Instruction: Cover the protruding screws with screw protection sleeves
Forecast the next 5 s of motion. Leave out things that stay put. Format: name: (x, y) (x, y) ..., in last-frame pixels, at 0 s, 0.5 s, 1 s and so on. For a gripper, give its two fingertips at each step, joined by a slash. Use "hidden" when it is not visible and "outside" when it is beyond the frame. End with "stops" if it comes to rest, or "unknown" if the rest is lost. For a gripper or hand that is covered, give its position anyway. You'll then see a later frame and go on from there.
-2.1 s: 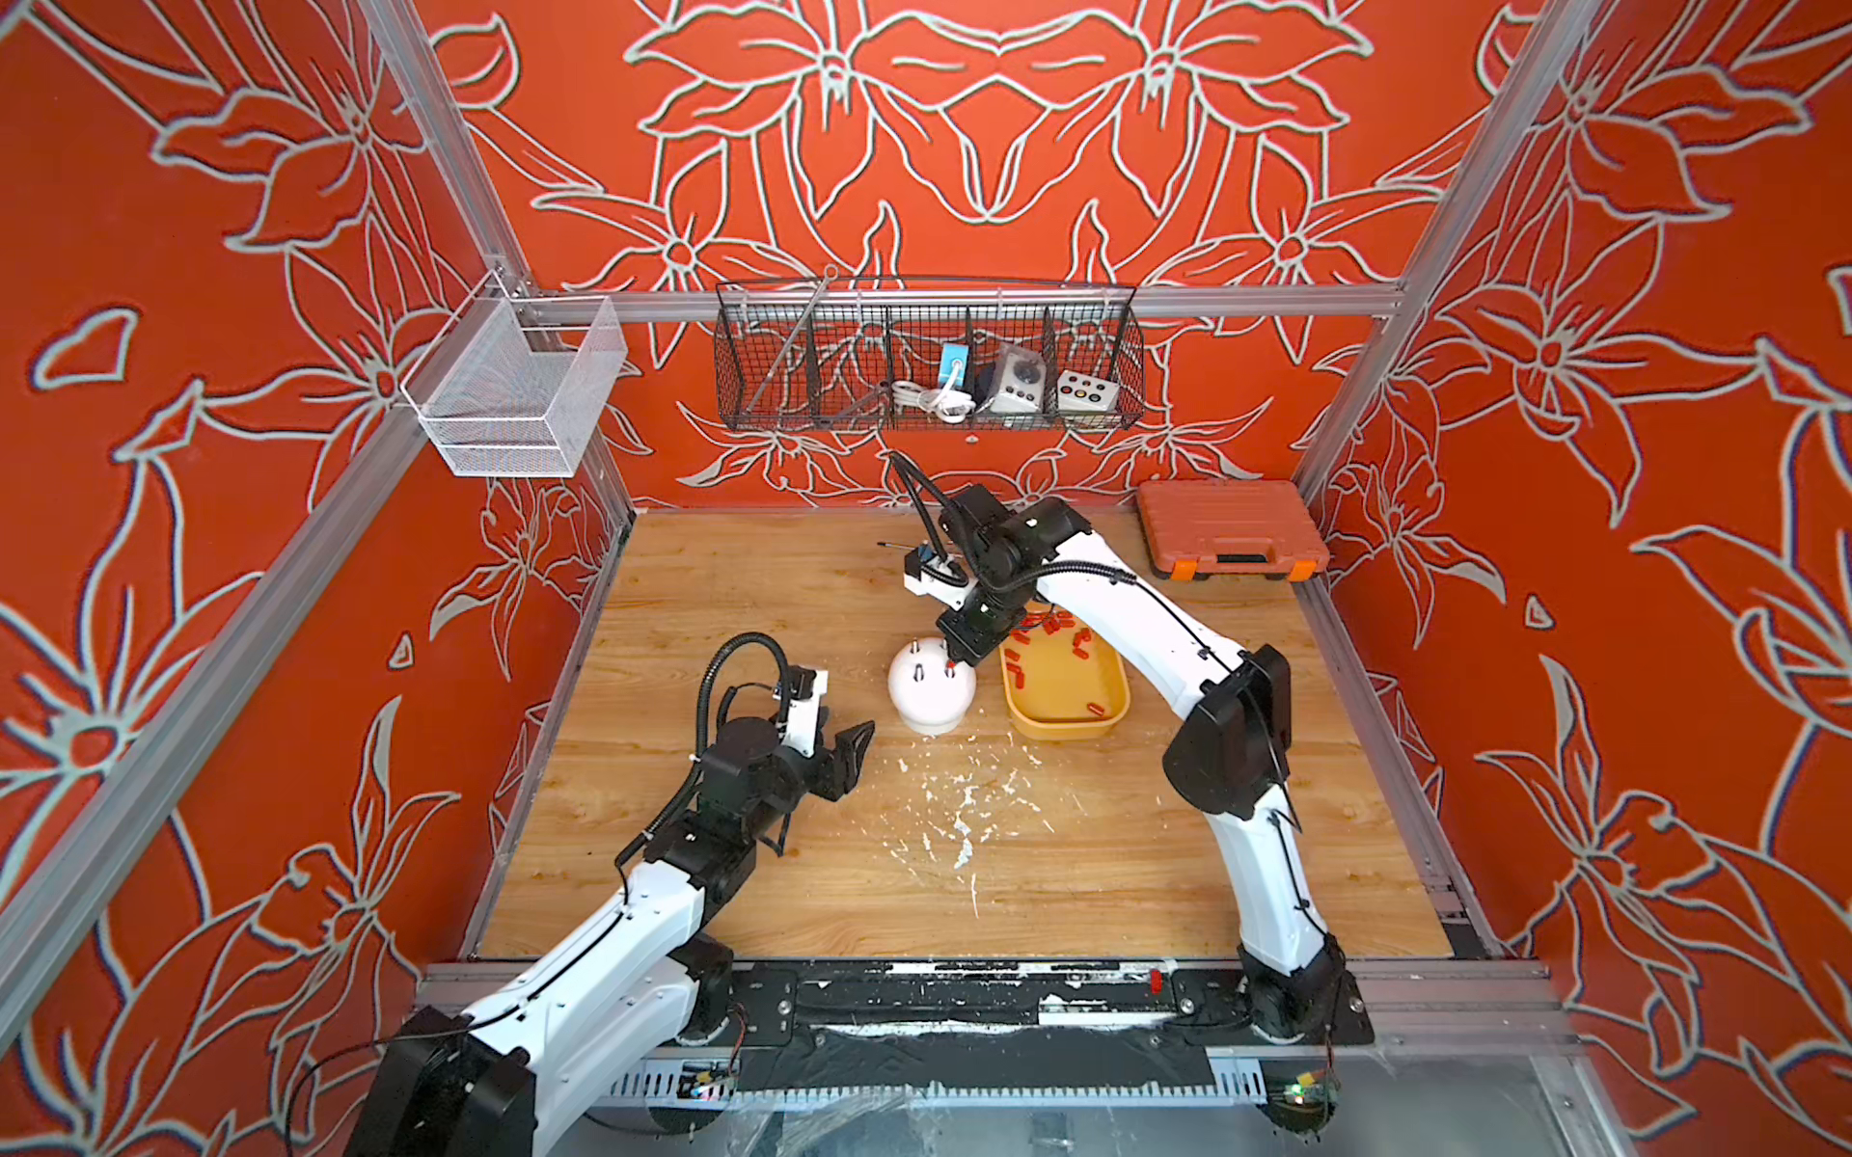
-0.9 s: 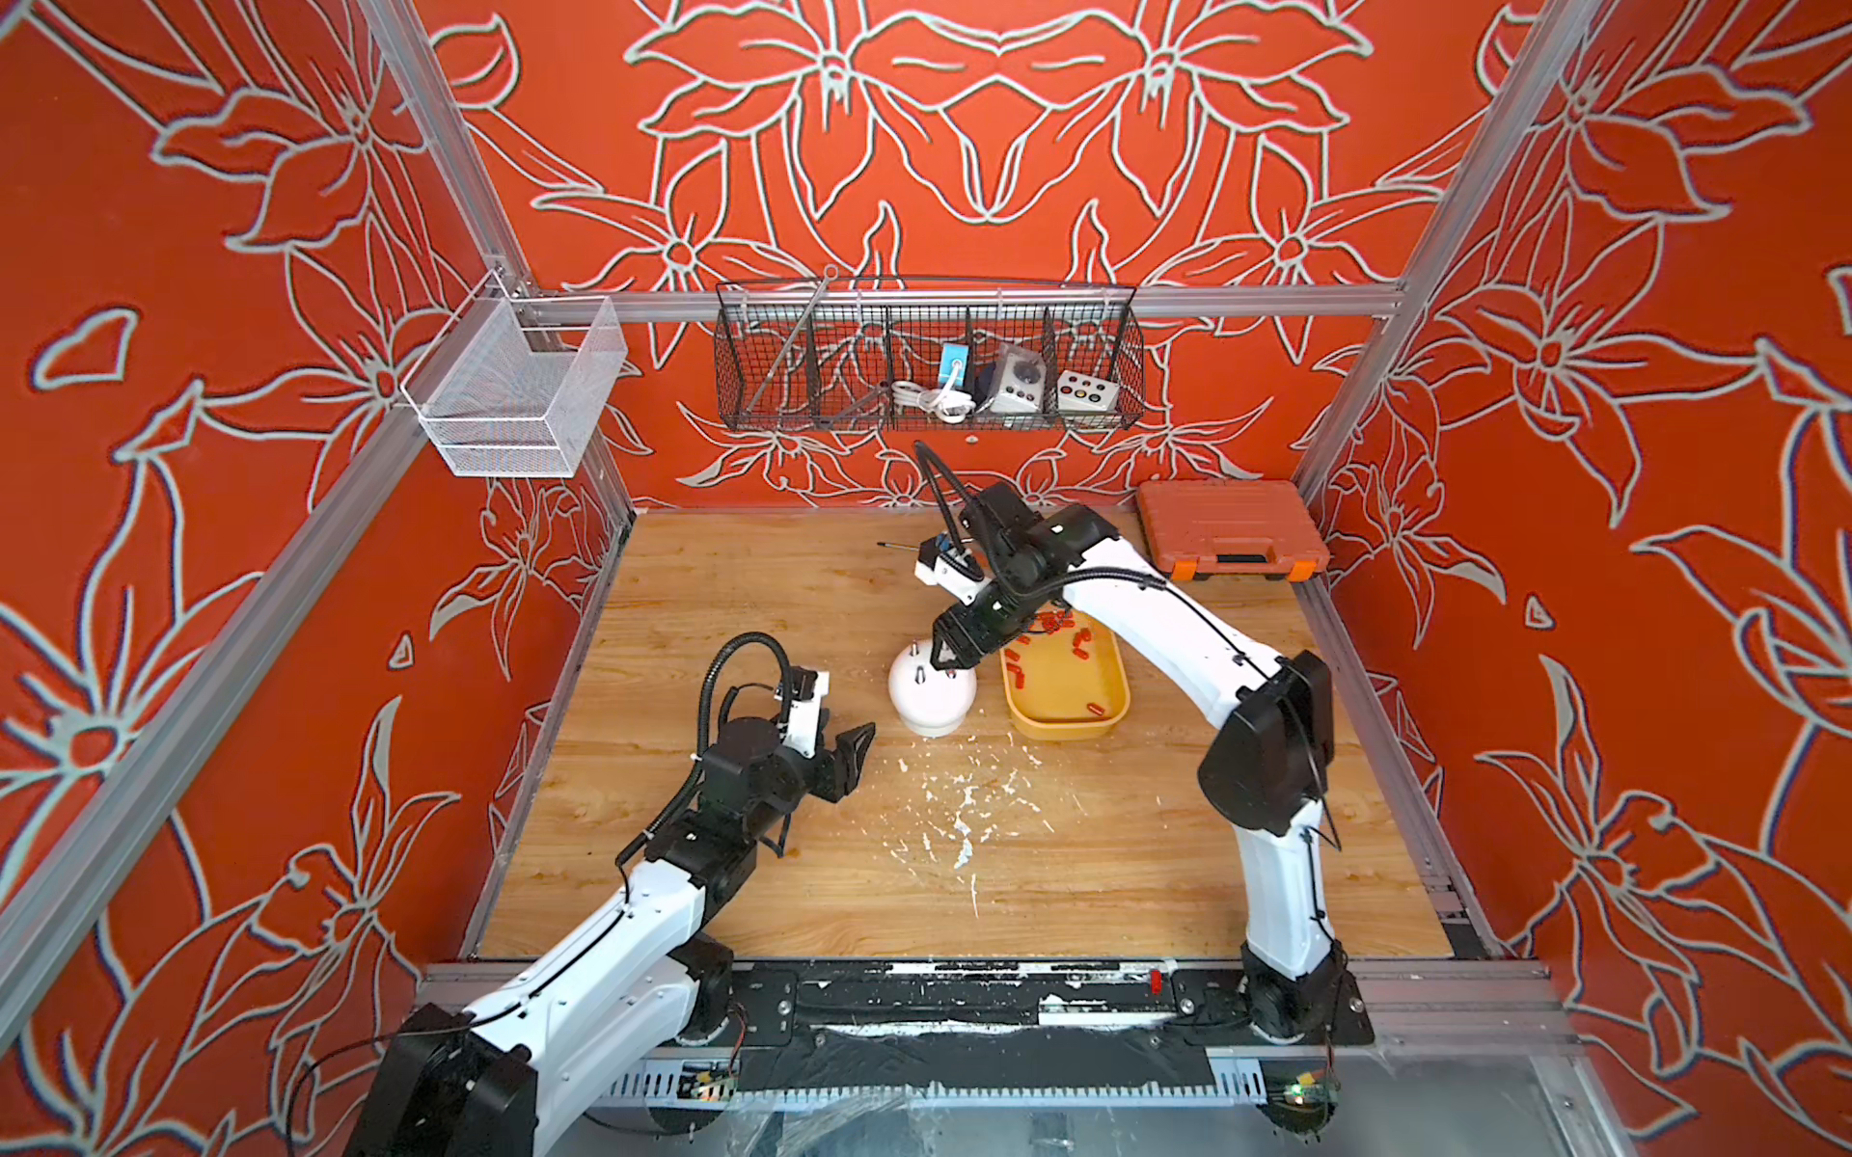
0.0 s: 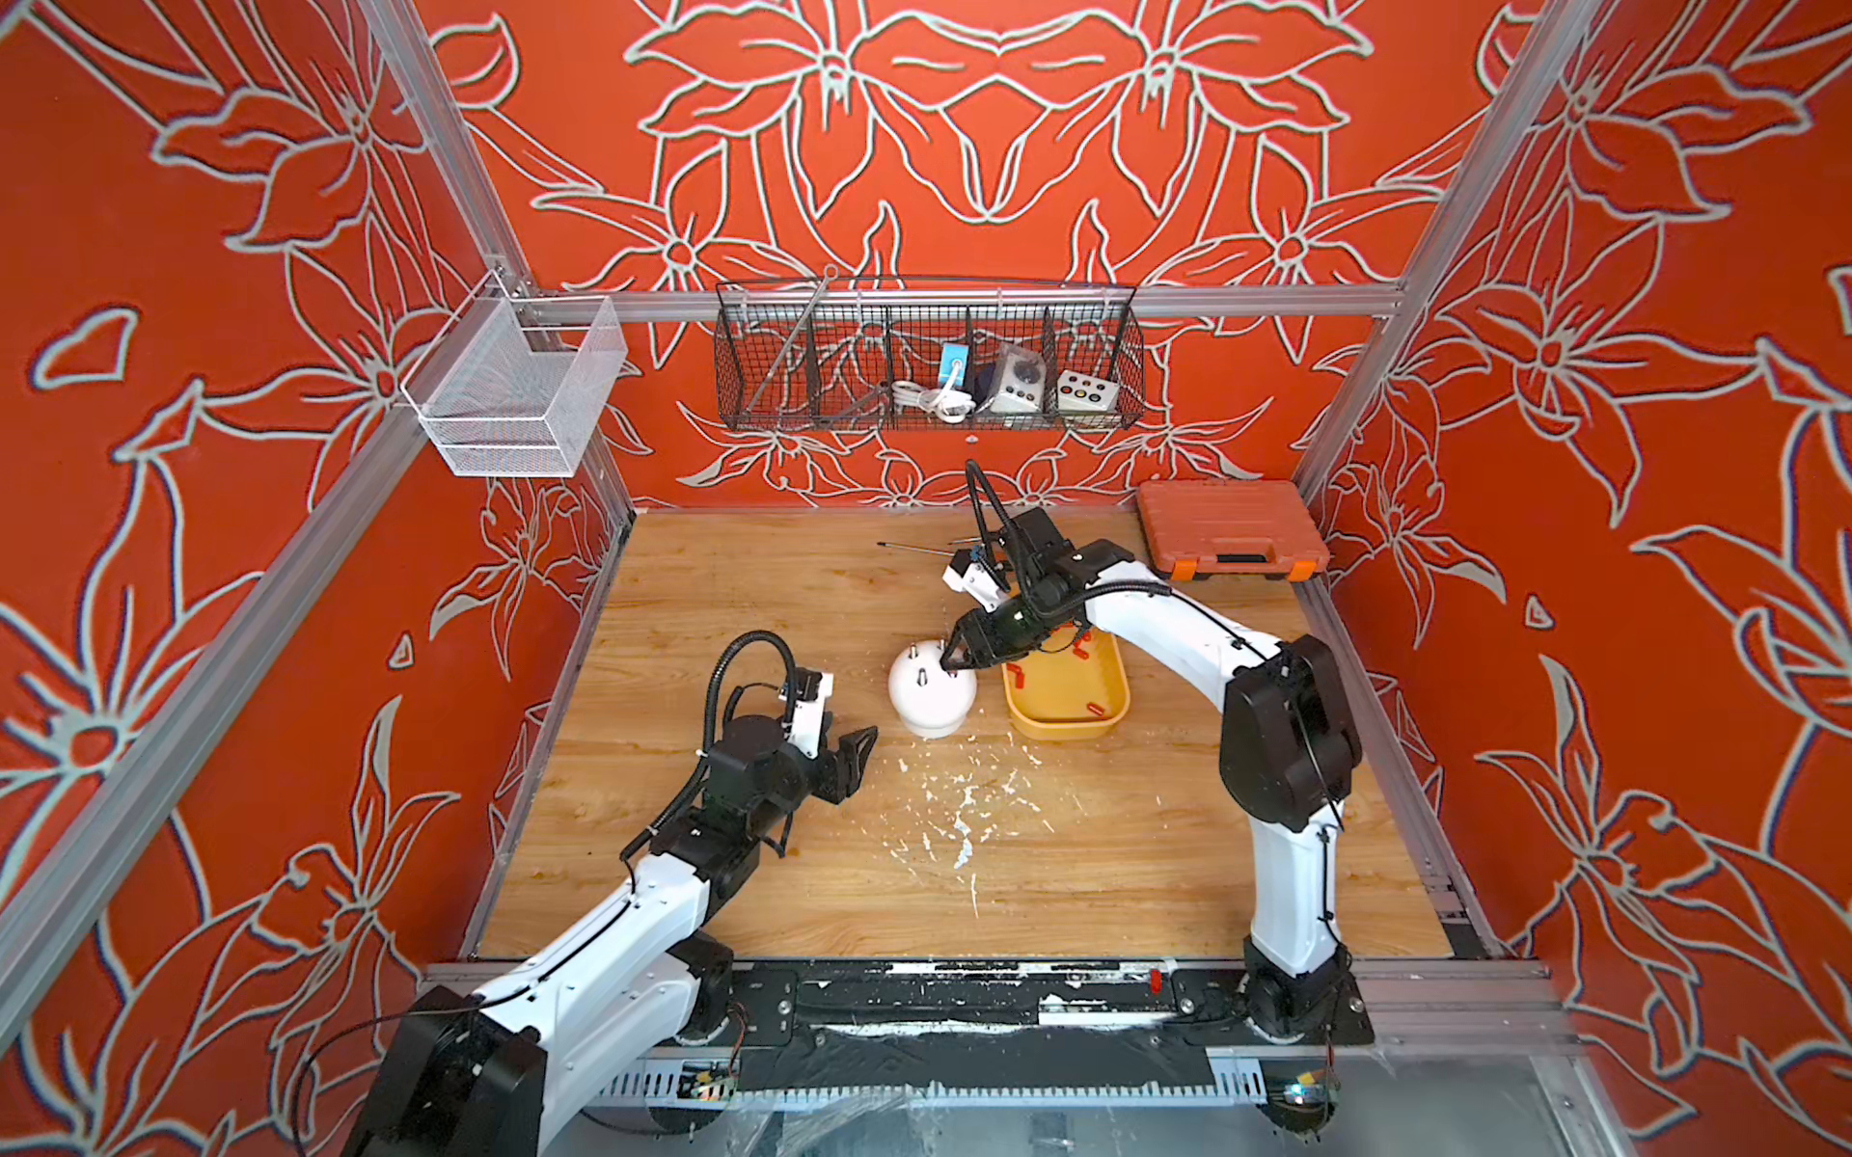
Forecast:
left gripper: (877, 729)/(854, 732) (874, 719)/(849, 725) (904, 676)/(876, 686) (923, 732)/(885, 707) stops
right gripper: (940, 662)/(955, 671) (967, 643)/(986, 657) (1023, 635)/(1039, 647) (1027, 631)/(1041, 643) (1013, 644)/(1030, 654) stops

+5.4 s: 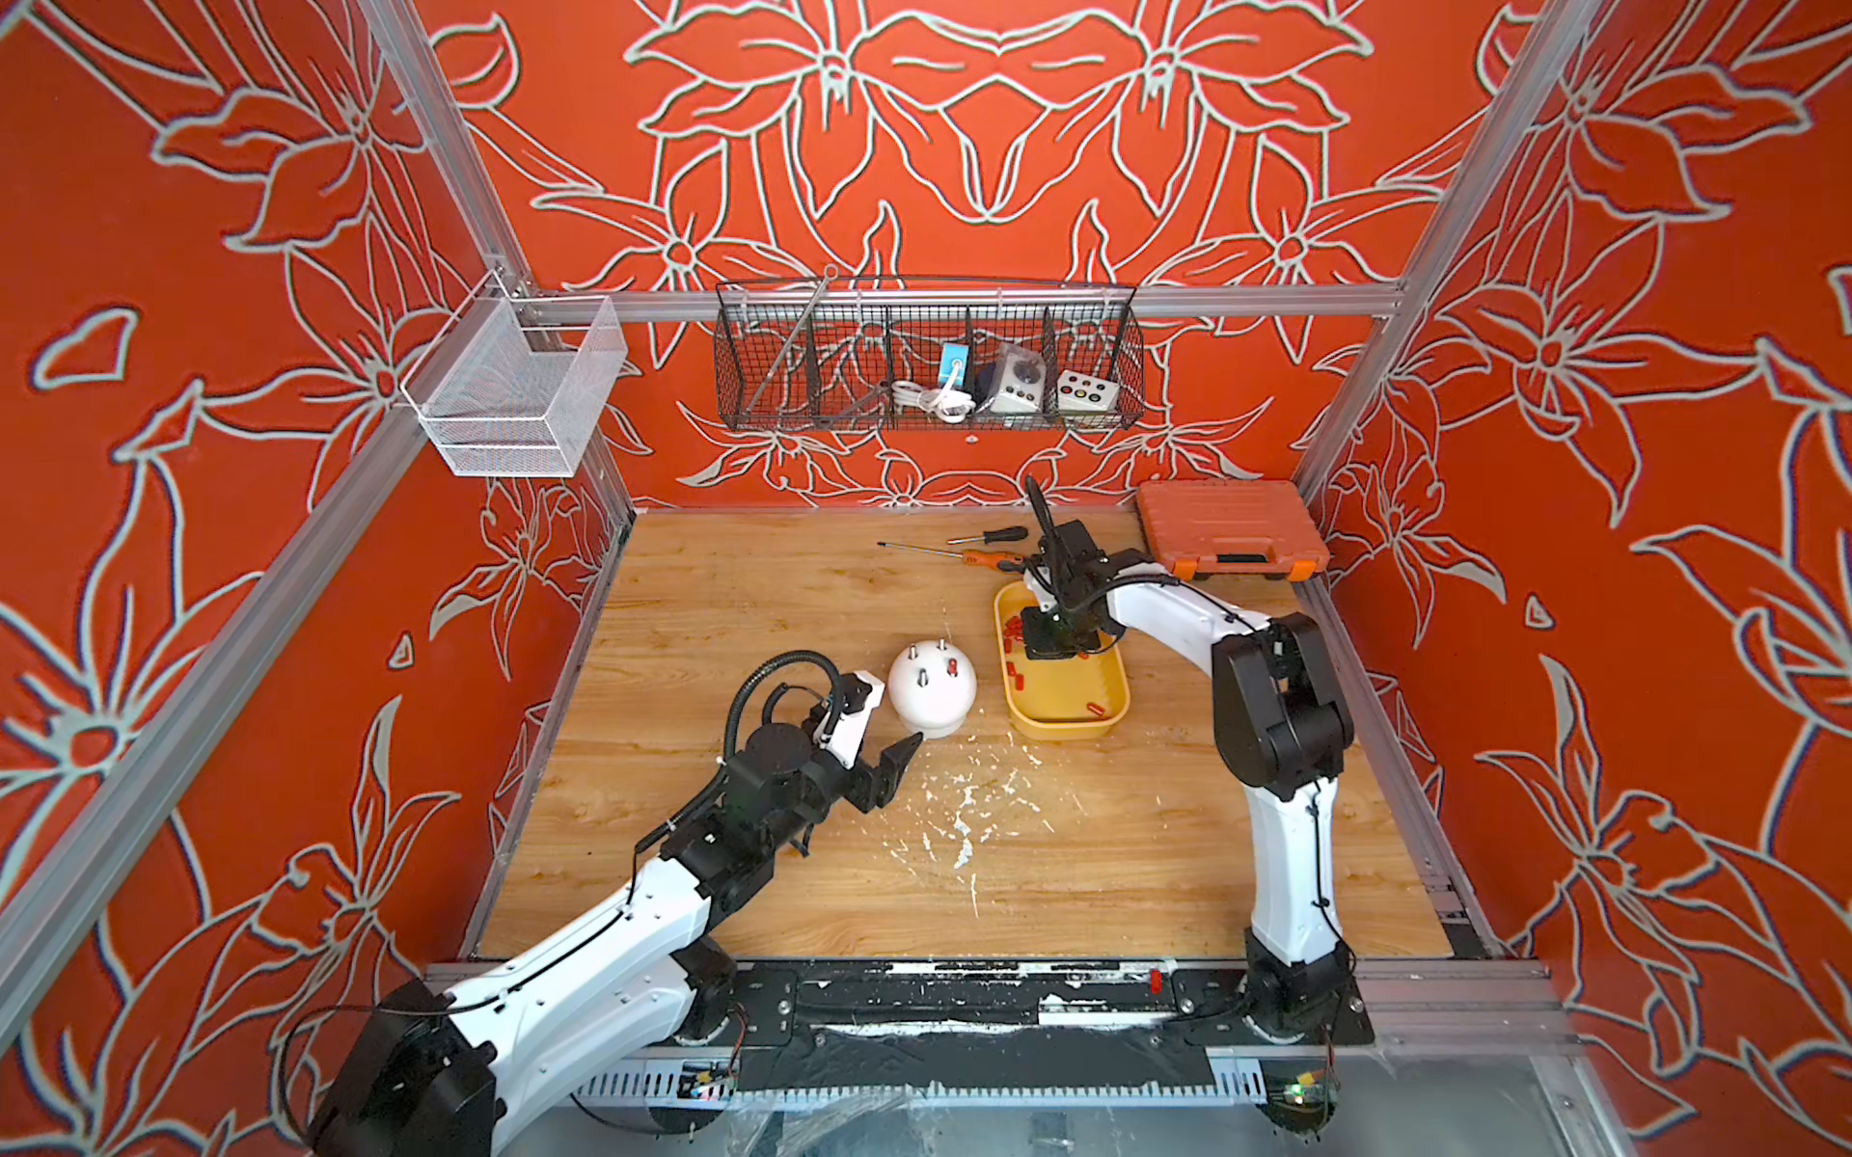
red screw sleeve: hidden hidden hidden hidden hidden (1022, 659) (1013, 668) (988, 716) (962, 780) (952, 794) (945, 792)
left gripper: (923, 735)/(880, 703) (923, 735)/(880, 703) (923, 735)/(880, 703) (922, 732)/(878, 701) (920, 729)/(877, 700) (924, 741)/(880, 707) (926, 753)/(883, 715) (921, 781)/(888, 732) (922, 821)/(904, 756) (928, 817)/(907, 759) (890, 782)/(848, 743)
right gripper: (1024, 651)/(1036, 657) (1004, 636)/(1016, 645) (1010, 642)/(1019, 648) (1020, 645)/(1027, 652) (1030, 648)/(1036, 657) (1024, 649)/(1028, 658) (1013, 664)/(1016, 671) (988, 713)/(991, 720) (962, 777)/(965, 785) (952, 791)/(955, 799) (943, 788)/(947, 794)

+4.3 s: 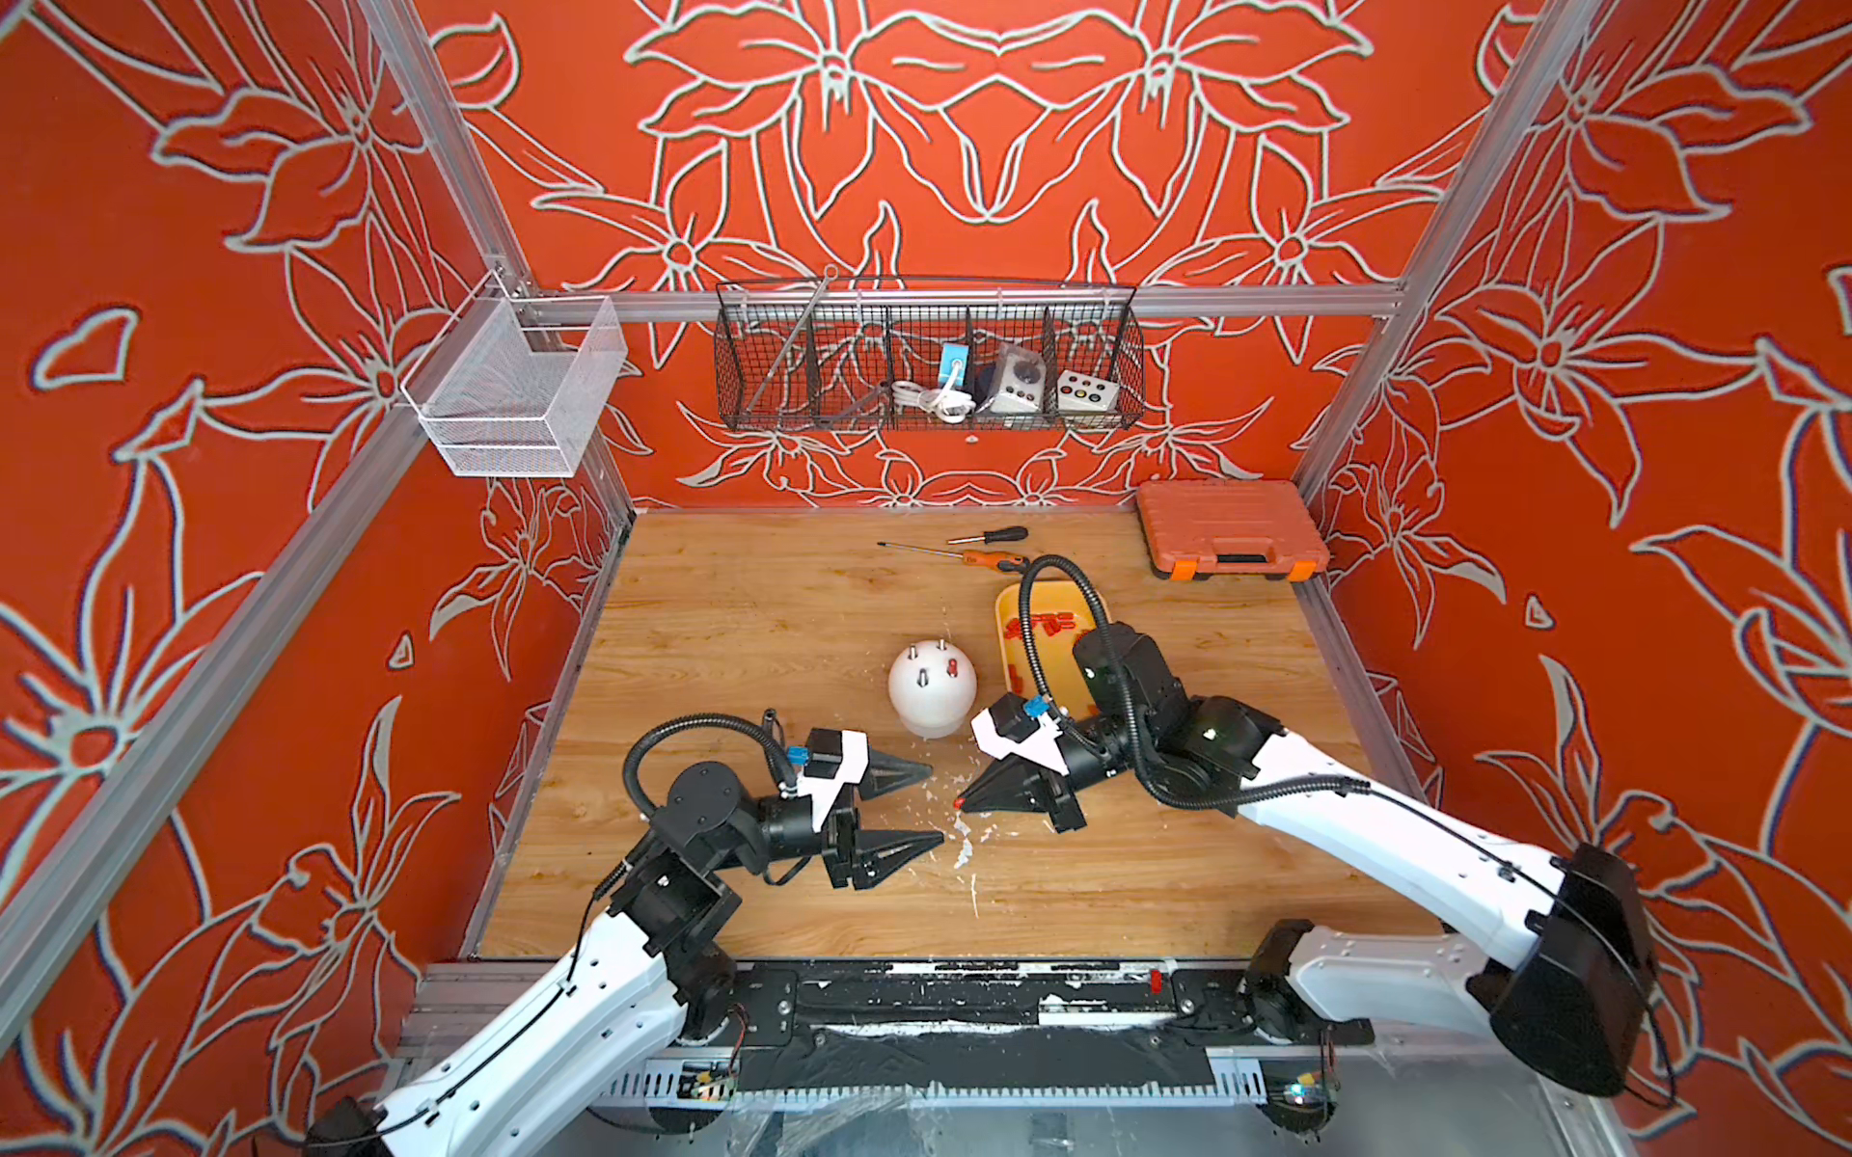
left gripper: (943, 836)/(932, 769) (906, 790)/(871, 743) (865, 769)/(813, 743) stops
right gripper: (958, 798)/(961, 807) (943, 781)/(946, 787) (943, 798)/(949, 804) (937, 810)/(946, 816) (938, 816)/(948, 822) (943, 827)/(955, 833) (945, 820)/(958, 801) (946, 813)/(961, 769) (952, 810)/(961, 778) stops

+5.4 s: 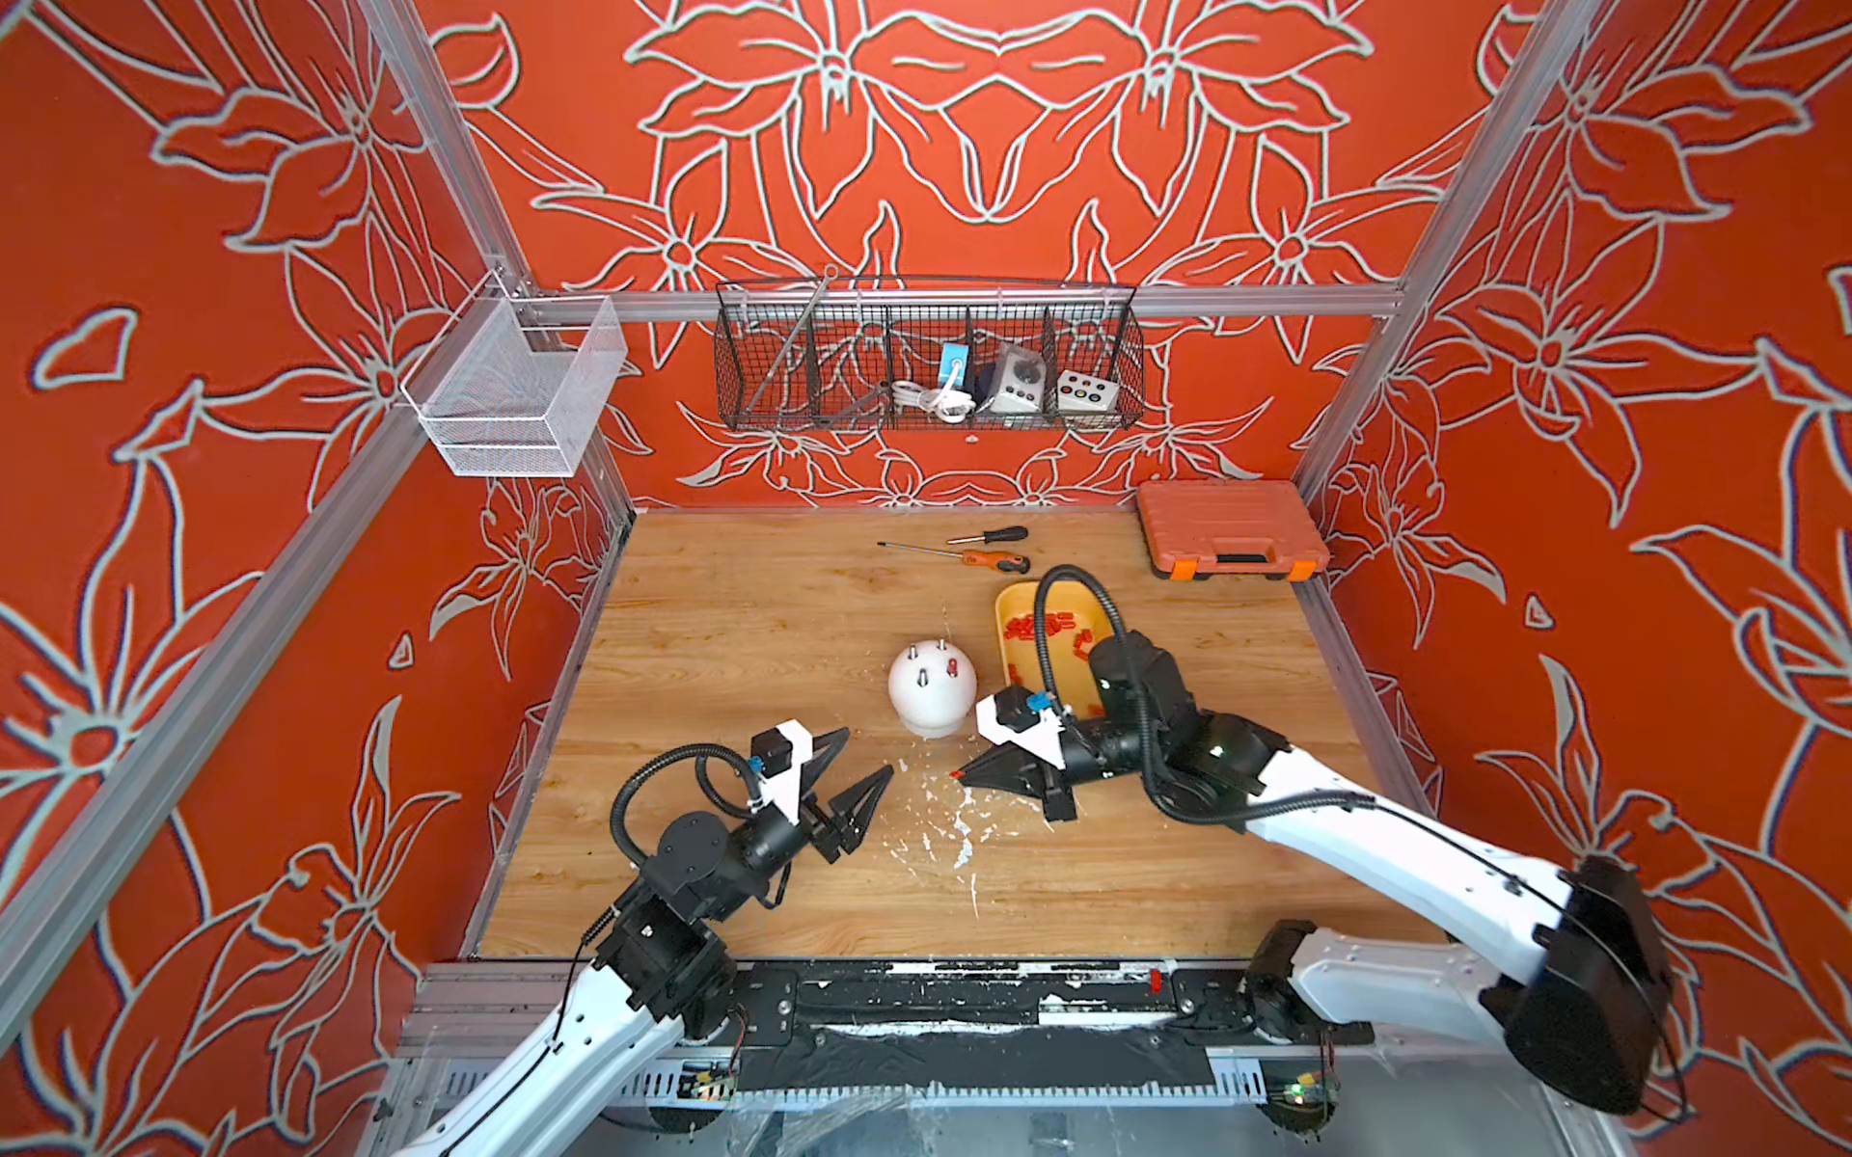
red screw sleeve: (958, 772) (984, 804) (975, 807) (970, 810) (972, 809) (964, 787) (935, 702) (935, 683) stops
left gripper: (891, 767)/(848, 729) (949, 824)/(940, 758) (972, 842)/(967, 784) (975, 827)/(970, 793) (972, 814)/(972, 806) (963, 791)/(963, 785) (932, 710)/(930, 702) (932, 688)/(929, 680) stops
right gripper: (958, 778)/(958, 769) (987, 810)/(984, 801) (978, 813)/(975, 804) (973, 813)/(970, 804) (975, 812)/(973, 802) (978, 794)/(980, 776) (990, 713)/(1005, 679) (964, 657)/(972, 631) (947, 678)/(951, 650) (938, 690)/(939, 665) (932, 694)/(932, 674)

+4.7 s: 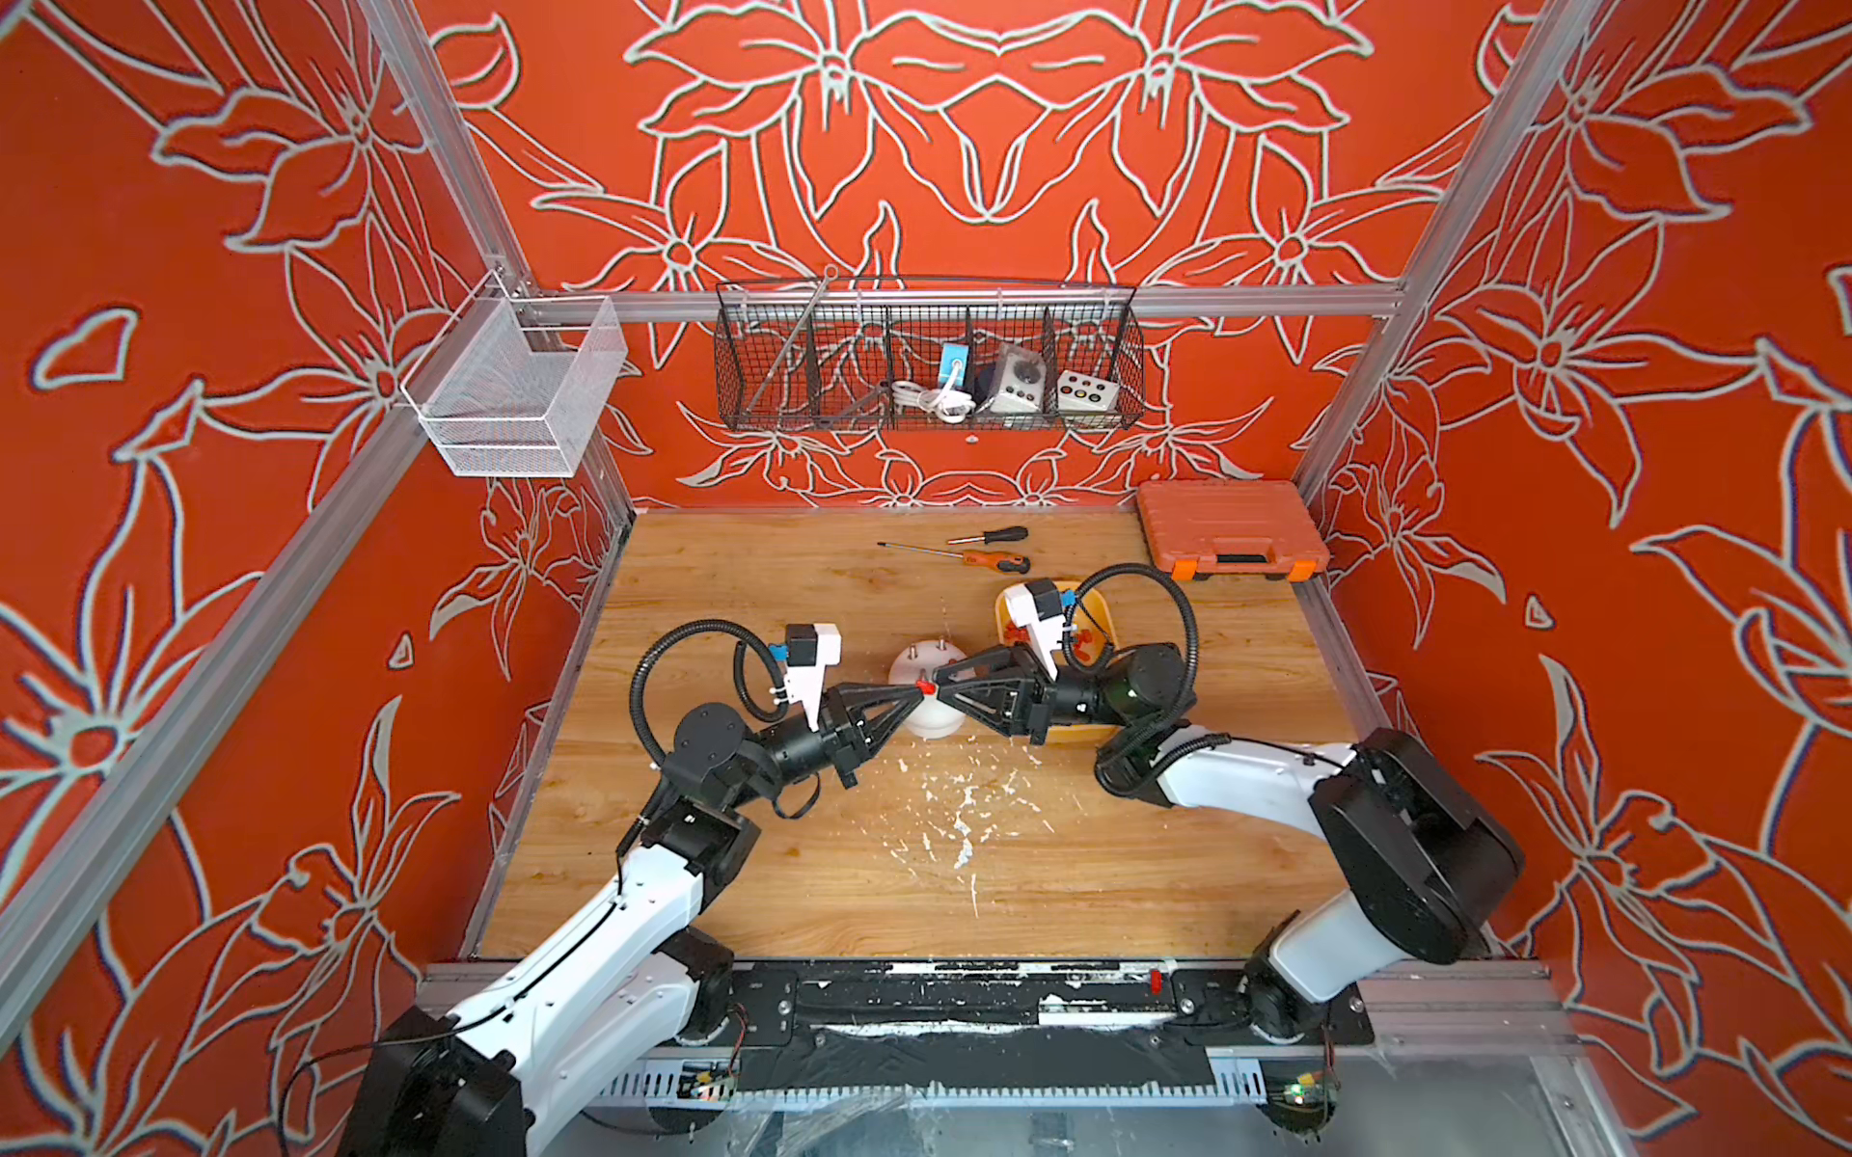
red screw sleeve: (926, 686) (925, 686) (922, 686) (920, 686) (920, 686) (918, 686) (913, 686) (925, 699) (946, 720) (962, 754) (949, 795)
left gripper: (923, 694)/(920, 686) (922, 694)/(919, 686) (919, 694)/(916, 686) (917, 694)/(915, 686) (917, 694)/(915, 686) (917, 694)/(915, 686) (913, 696)/(911, 686) (920, 726)/(909, 704) (933, 774)/(911, 734) (949, 819)/(918, 762) (959, 827)/(935, 775)
right gripper: (935, 694)/(935, 671) (928, 692)/(928, 676) (924, 687)/(924, 679) (927, 688)/(925, 672) (929, 693)/(921, 665) (920, 690)/(918, 677) (915, 688)/(915, 680) (928, 701)/(927, 693) (951, 723)/(947, 714) (967, 756)/(961, 748) (952, 794)/(946, 788)

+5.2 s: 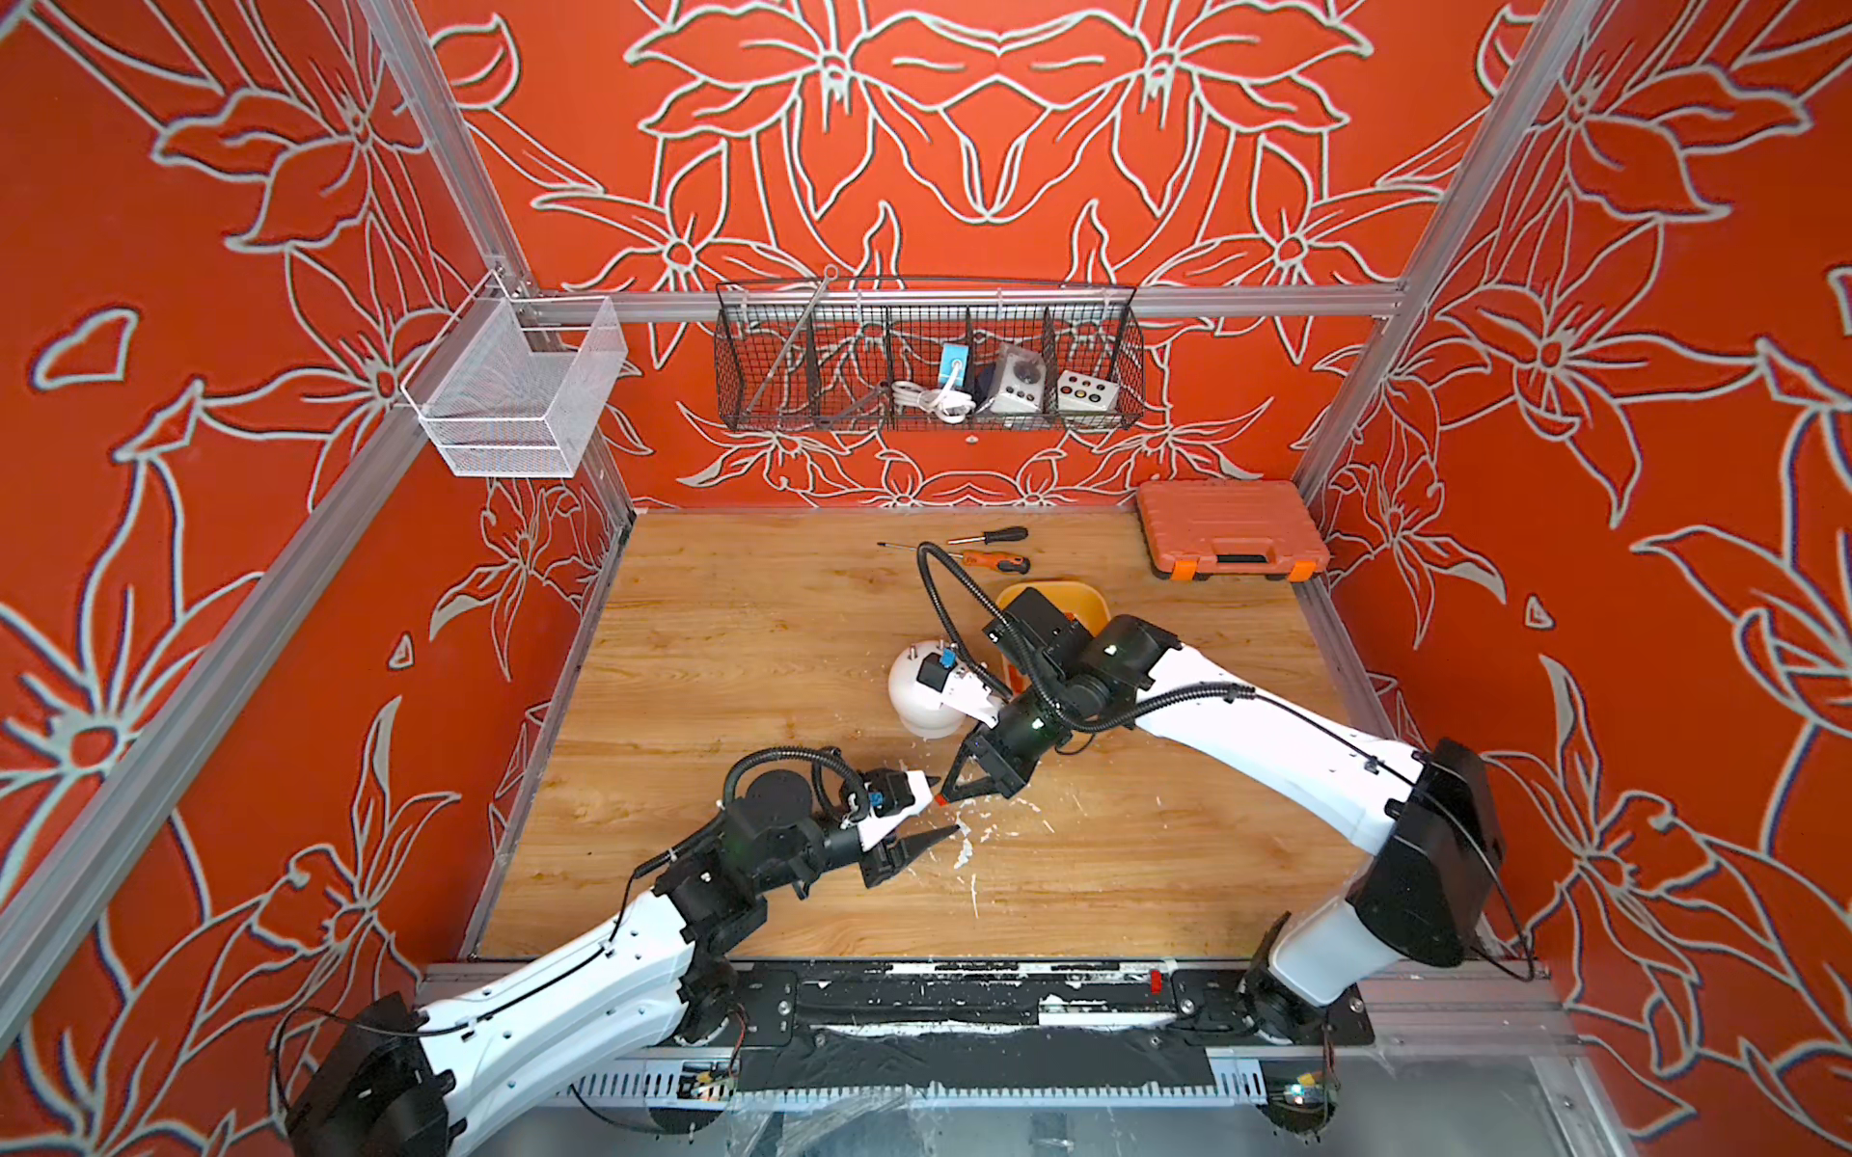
right gripper: (946, 798)/(940, 793) (943, 801)/(937, 795) (946, 801)/(937, 793) (948, 797)/(935, 780) (963, 805)/(958, 773) (978, 813)/(981, 767) (961, 819)/(958, 767) (951, 819)/(948, 786) stops

